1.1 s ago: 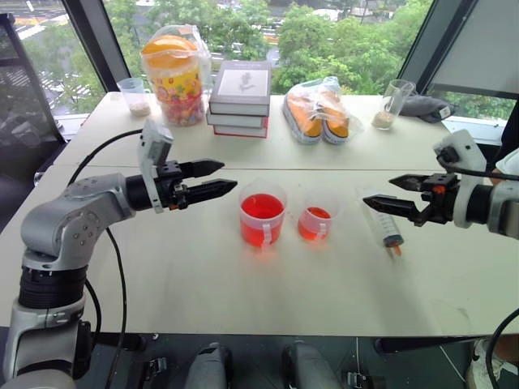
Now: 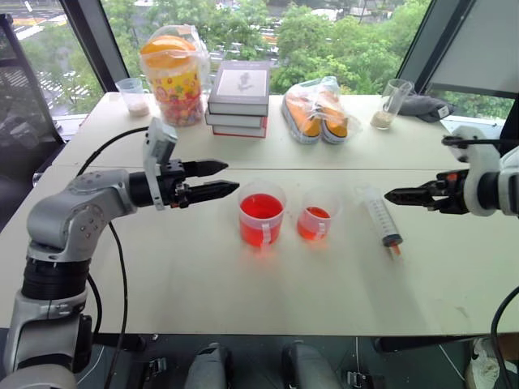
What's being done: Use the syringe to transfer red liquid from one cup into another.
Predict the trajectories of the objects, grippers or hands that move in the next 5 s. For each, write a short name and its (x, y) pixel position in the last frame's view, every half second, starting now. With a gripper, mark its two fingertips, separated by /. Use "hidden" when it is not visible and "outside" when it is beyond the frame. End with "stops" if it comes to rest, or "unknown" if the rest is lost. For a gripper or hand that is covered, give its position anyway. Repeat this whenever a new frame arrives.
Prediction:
clear plastic syringe: (382, 219) (382, 219) (385, 210) (380, 164) (294, 115) (276, 158) (272, 183) (274, 180) (274, 176) (273, 172) (270, 165)
left gripper: (240, 185)/(229, 165) (247, 188)/(236, 168) (250, 189)/(238, 169) (250, 181)/(238, 161) (251, 169)/(241, 149) (261, 169)/(250, 148) (277, 164)/(268, 146) (288, 147)/(281, 142) (289, 137)/(281, 132) (287, 133)/(280, 125) (273, 149)/(264, 130)
right gripper: (384, 196)/(392, 192) (366, 206)/(372, 200) (367, 206)/(373, 200) (363, 164)/(373, 158) (275, 118)/(302, 108) (260, 160)/(283, 149) (257, 183)/(277, 172) (259, 181)/(281, 170) (259, 177)/(280, 166) (258, 178)/(279, 166) (256, 175)/(277, 162)

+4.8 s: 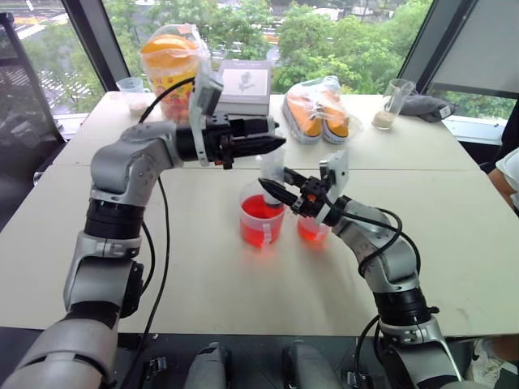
clear plastic syringe: (272, 169) (267, 159) (312, 146) (331, 150) (328, 159) (324, 167) (323, 170) (327, 166) (336, 141) (395, 149) (390, 223)
left gripper: (286, 140)/(279, 125) (253, 162)/(242, 137) (263, 164)/(252, 137) (298, 155)/(287, 126) (330, 146)/(321, 121) (344, 133)/(336, 122) (339, 137)/(332, 131) (342, 143)/(332, 126) (287, 142)/(275, 122) (263, 177)/(251, 153) (257, 186)/(243, 161)
right gripper: (258, 178)/(278, 166) (252, 169)/(275, 156) (296, 156)/(320, 145) (314, 159)/(338, 148) (310, 165)/(333, 155) (307, 171)/(329, 161) (306, 171)/(329, 159) (311, 167)/(334, 155) (319, 143)/(343, 132) (378, 152)/(388, 146) (374, 215)/(380, 208)

